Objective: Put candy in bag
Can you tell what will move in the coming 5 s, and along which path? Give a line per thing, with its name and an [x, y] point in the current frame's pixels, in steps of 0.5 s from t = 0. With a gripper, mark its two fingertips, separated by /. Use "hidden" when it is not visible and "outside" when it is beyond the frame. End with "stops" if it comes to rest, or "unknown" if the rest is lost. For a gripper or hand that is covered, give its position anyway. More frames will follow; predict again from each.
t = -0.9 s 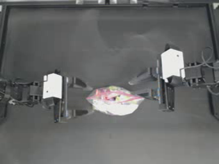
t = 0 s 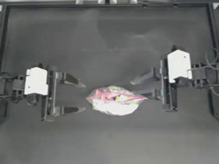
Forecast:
left gripper: [85, 86]/[85, 109] [74, 83]/[73, 105] [63, 79]/[62, 101] [54, 75]/[54, 98] [50, 74]/[50, 98] [47, 74]/[46, 97] [42, 73]/[41, 96] [38, 73]/[37, 96] [36, 72]/[35, 95] [33, 71]/[32, 94] [30, 69]/[28, 93]
right gripper: [131, 83]/[133, 92] [137, 82]/[139, 92] [143, 81]/[144, 91] [149, 79]/[150, 89] [153, 77]/[154, 88] [158, 76]/[159, 87] [164, 75]/[165, 85] [171, 74]/[172, 85] [178, 74]/[179, 85] [182, 73]/[183, 84] [186, 73]/[187, 84]

